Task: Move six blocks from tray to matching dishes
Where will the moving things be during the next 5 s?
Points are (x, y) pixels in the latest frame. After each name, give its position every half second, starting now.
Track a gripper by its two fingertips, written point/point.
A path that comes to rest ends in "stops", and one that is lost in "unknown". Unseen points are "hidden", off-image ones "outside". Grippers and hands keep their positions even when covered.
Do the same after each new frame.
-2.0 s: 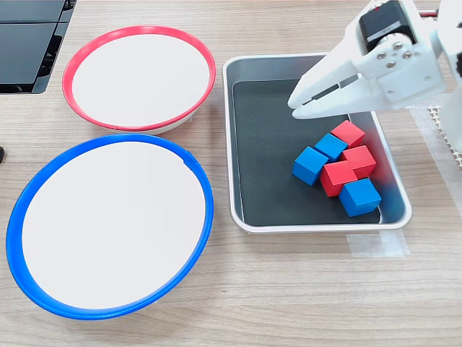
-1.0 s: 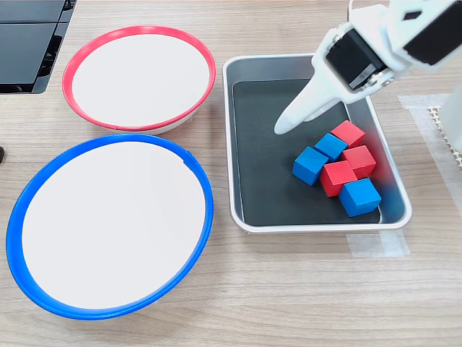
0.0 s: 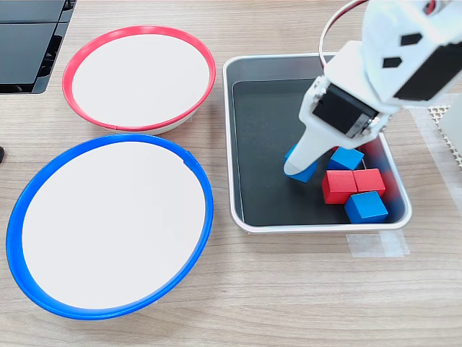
blue block: (301, 163) (124, 147) (126, 227) (128, 220) stops
blue block: (345, 160) (345, 160) (345, 160) (345, 160) (346, 159) (348, 158) (350, 156) (352, 155) (352, 155) (353, 158) (354, 161)
red block: (339, 187) (339, 187) (339, 187) (339, 187) (325, 181) (256, 153) (187, 125) (133, 103) (135, 104) stops
red block: (346, 136) (346, 136) (346, 136) (346, 136) hidden hidden hidden (346, 132) (346, 133) (347, 132) (315, 117)
gripper: (295, 154)/(294, 155) (113, 187)/(107, 188) (252, 129)/(251, 131) (321, 150)/(318, 169) (325, 169)/(325, 189) (297, 157)/(297, 158) (154, 62)/(153, 62) (217, 68)/(215, 70) (342, 105)/(336, 120) (333, 118)/(328, 135) (339, 122)/(339, 124)

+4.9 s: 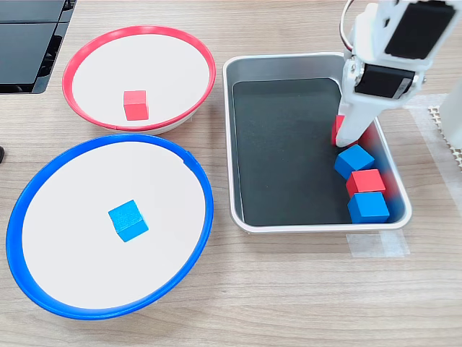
blue block: (354, 161) (354, 161) (354, 161) (354, 161) (303, 153) (251, 144) (192, 156) (103, 249) stops
red block: (345, 131) (194, 59) (171, 95) (165, 91) stops
gripper: (343, 125)/(342, 131) (182, 64)/(180, 64) (179, 80)/(162, 85) (329, 115)/(321, 123) (364, 137)/(345, 155) (361, 154)/(357, 158) (158, 180)/(155, 181) (273, 143)/(270, 146) (367, 129)/(366, 131) (383, 141)/(390, 157) (373, 153)/(380, 169)

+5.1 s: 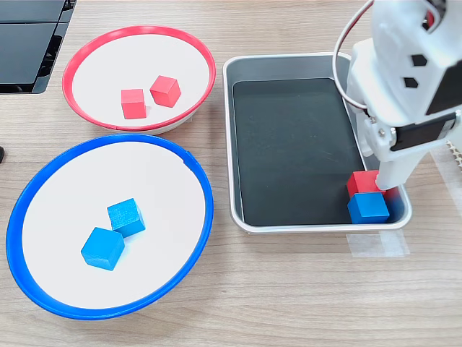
blue block: (368, 207) (367, 208) (367, 208) (361, 208) (331, 206) (319, 210) stops
red block: (365, 184) (365, 185) (365, 184) (358, 183) (332, 178) (334, 177) (305, 157) (177, 91) (138, 85) stops
gripper: (373, 154)/(380, 171) (356, 158)/(362, 174) (387, 149)/(395, 165) (375, 162)/(381, 179) (342, 163)/(346, 178) (327, 163)/(330, 179) (343, 148)/(343, 150) (159, 85)/(158, 86) (148, 77)/(126, 83) (290, 153)/(288, 153) (335, 185)/(302, 190)

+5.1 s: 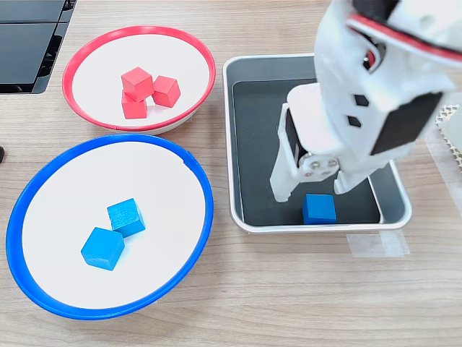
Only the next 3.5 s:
blue block: (319, 210) (319, 207) (159, 205) (84, 219) (100, 208) stops
gripper: (336, 192)/(302, 198) (328, 191)/(325, 191) (160, 206)/(158, 206) (112, 208)/(65, 209) (190, 122)/(190, 121) (265, 106)/(265, 106) (276, 105)/(276, 105) (276, 105)/(276, 105)

